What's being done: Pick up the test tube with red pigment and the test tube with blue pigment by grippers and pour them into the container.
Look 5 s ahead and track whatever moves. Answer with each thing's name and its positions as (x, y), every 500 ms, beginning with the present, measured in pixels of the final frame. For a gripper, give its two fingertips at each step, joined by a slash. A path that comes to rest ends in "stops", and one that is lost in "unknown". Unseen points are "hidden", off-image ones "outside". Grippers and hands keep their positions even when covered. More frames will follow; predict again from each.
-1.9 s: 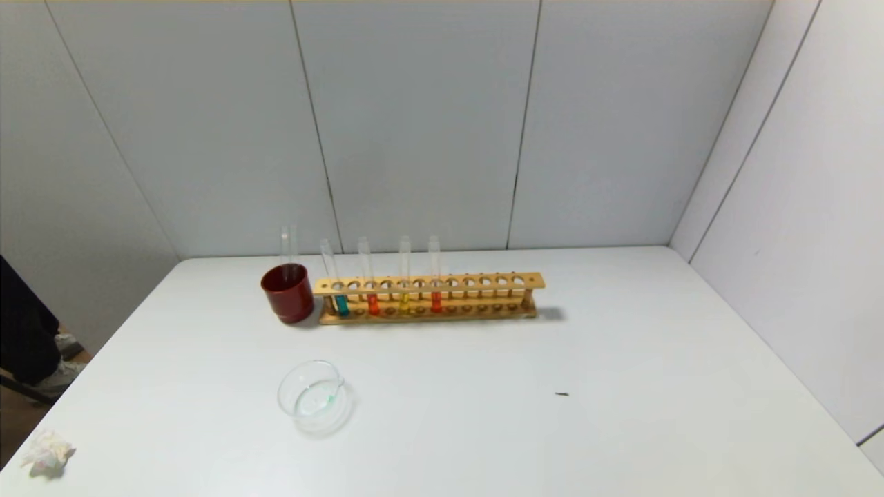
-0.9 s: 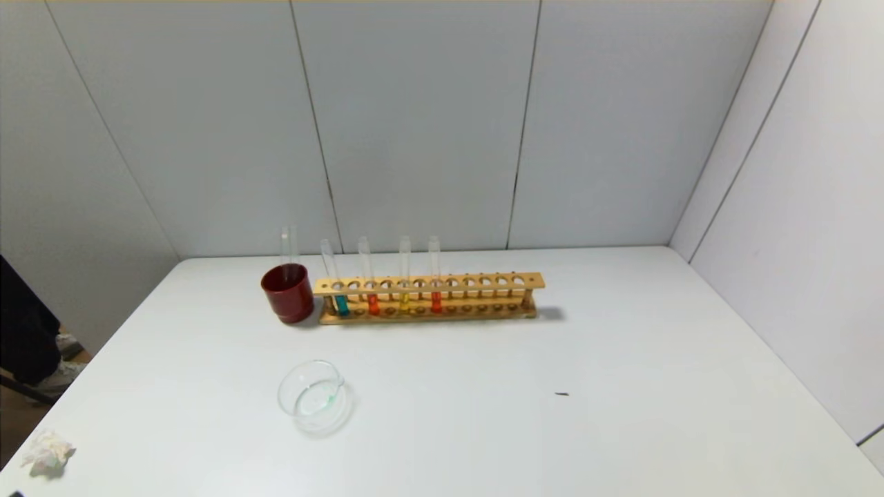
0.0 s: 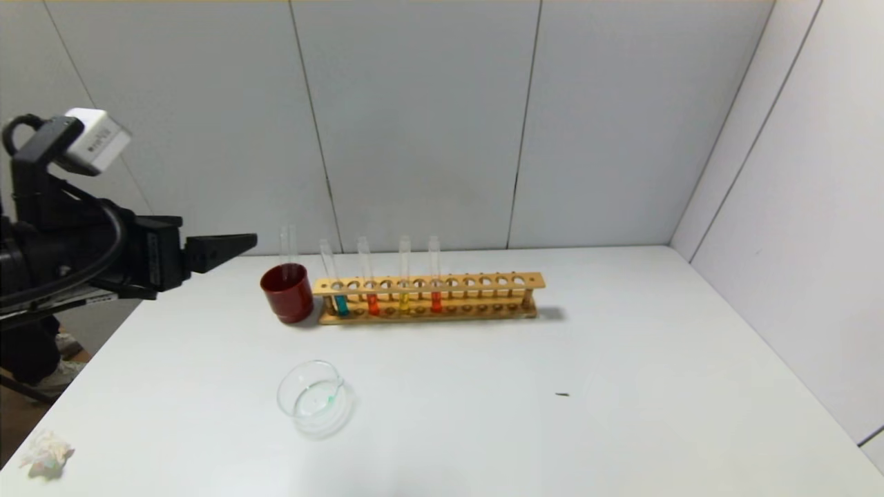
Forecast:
test tube with blue pigment: (334, 277) (334, 277) (334, 277) (334, 277) (334, 277) (334, 277) (329, 263) (322, 241) (315, 220) (279, 234) (219, 282)
robot's left gripper: (177, 215)/(247, 229) (239, 236)/(298, 249) (274, 250)/(328, 262) (294, 256)/(343, 266) (304, 255)/(351, 265) (326, 262)/(347, 266) (334, 263)/(341, 265) (329, 238)/(337, 239) (316, 205)/(324, 207) (284, 217)/(293, 220) (224, 272)/(233, 278)

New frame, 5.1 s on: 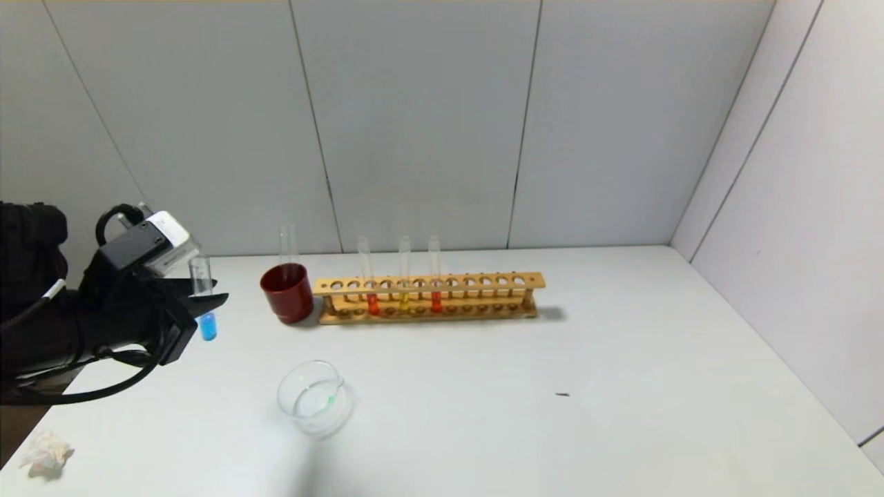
test tube with blue pigment: (203, 295) (204, 316) hidden hidden hidden hidden (260, 320) (260, 325) (260, 327) (264, 327) (267, 327)
robot's left gripper: (213, 281)/(221, 289) (215, 305)/(220, 316) (225, 316)/(227, 327) (231, 320)/(230, 331) (249, 314)/(248, 324) (252, 313)/(249, 323) (261, 302)/(258, 311) (264, 311)/(260, 319) (265, 314)/(260, 323) (273, 315)/(268, 324) (276, 318)/(270, 326)

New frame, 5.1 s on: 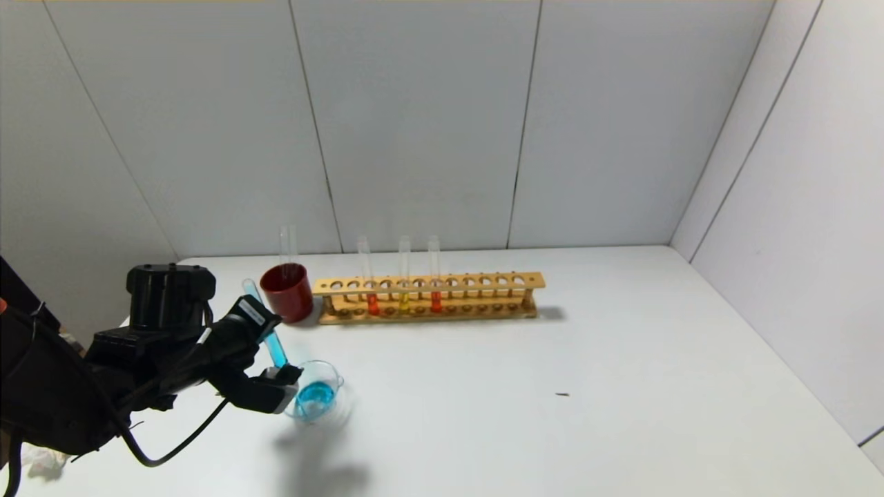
test tube with blue pigment: (268, 327) (269, 325) (269, 320) (269, 315) (269, 310) (267, 308) (262, 306) (253, 296) (253, 266) (253, 243) (258, 225)
robot's left gripper: (276, 318)/(270, 326) (277, 318)/(271, 325) (278, 316)/(272, 324) (280, 316)/(274, 323) (280, 304)/(274, 311) (279, 303)/(272, 309) (276, 306)/(269, 313) (262, 287)/(261, 297) (254, 252)/(262, 260) (257, 228)/(265, 232) (259, 211)/(268, 214)

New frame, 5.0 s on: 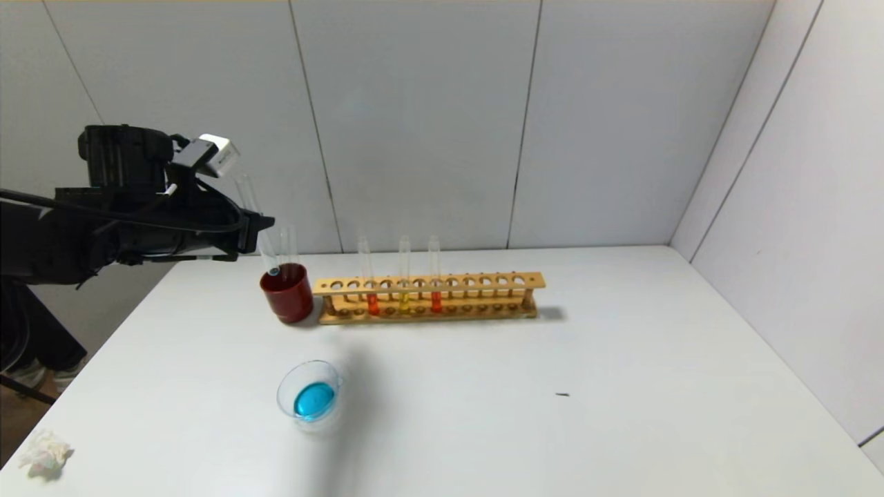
test tube with blue pigment: (258, 225) (267, 239) (274, 261) (275, 266) (277, 268) (279, 270) (279, 271) (279, 271) hidden hidden hidden
robot's left gripper: (259, 211)/(268, 214) (266, 224)/(274, 225) (271, 243)/(278, 244) (269, 246)/(278, 248) (256, 245)/(292, 253) (245, 219)/(296, 233) (266, 225)/(320, 247) (295, 252)/(346, 276) (325, 255)/(373, 278) (343, 255)/(389, 274) (354, 258)/(391, 274)

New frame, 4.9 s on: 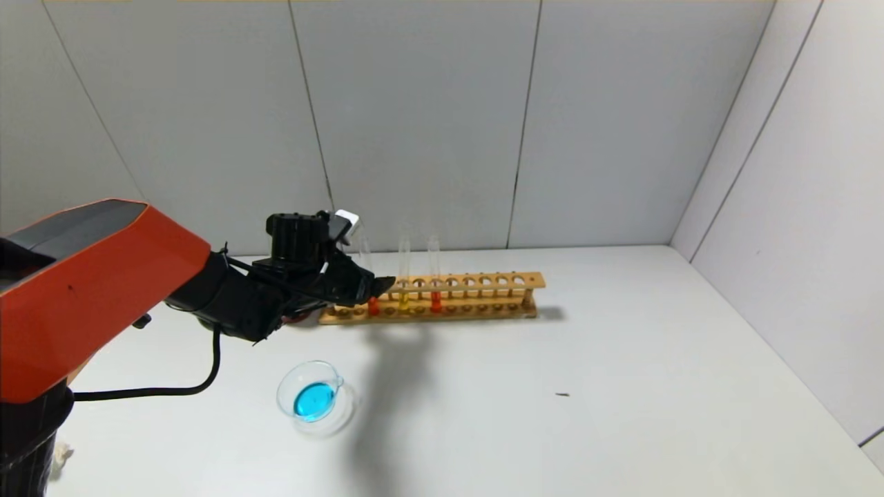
test tube with red pigment: (369, 276) (369, 275) (366, 264) (358, 231) (321, 247) (289, 267) (274, 275) (271, 284) (272, 296) (273, 306) (275, 306)
robot's left gripper: (351, 256)/(393, 274) (368, 264)/(381, 269) (371, 255)/(378, 258) (364, 224)/(371, 227) (339, 225)/(348, 230) (288, 255)/(296, 263) (280, 246)/(288, 256) (278, 270)/(282, 280) (281, 294)/(284, 304) stops

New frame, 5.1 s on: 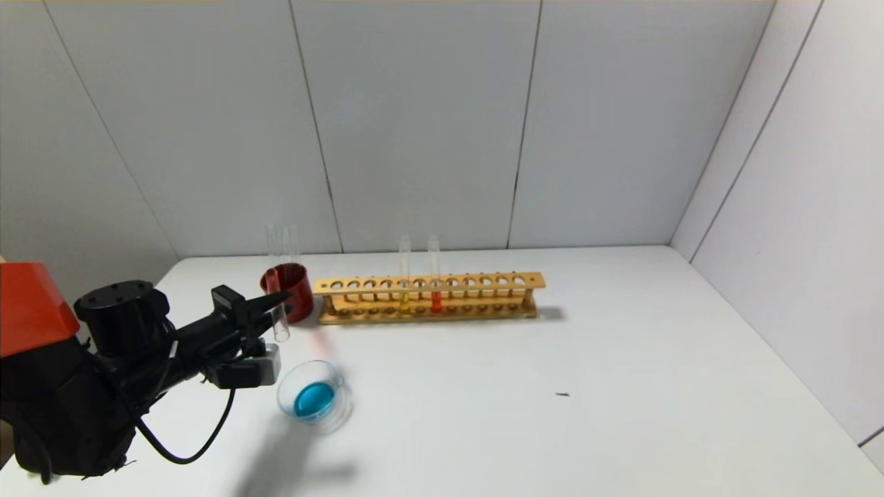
test tube with red pigment: (276, 306) (278, 305) (283, 304) (291, 302) (294, 301) (294, 300) (293, 299) stops
robot's left gripper: (287, 295)/(288, 303) (288, 297)/(289, 305) (293, 299)/(293, 307) (303, 297)/(302, 304) (306, 292)/(305, 299) (304, 292)/(303, 299) (302, 290)/(301, 296) stops

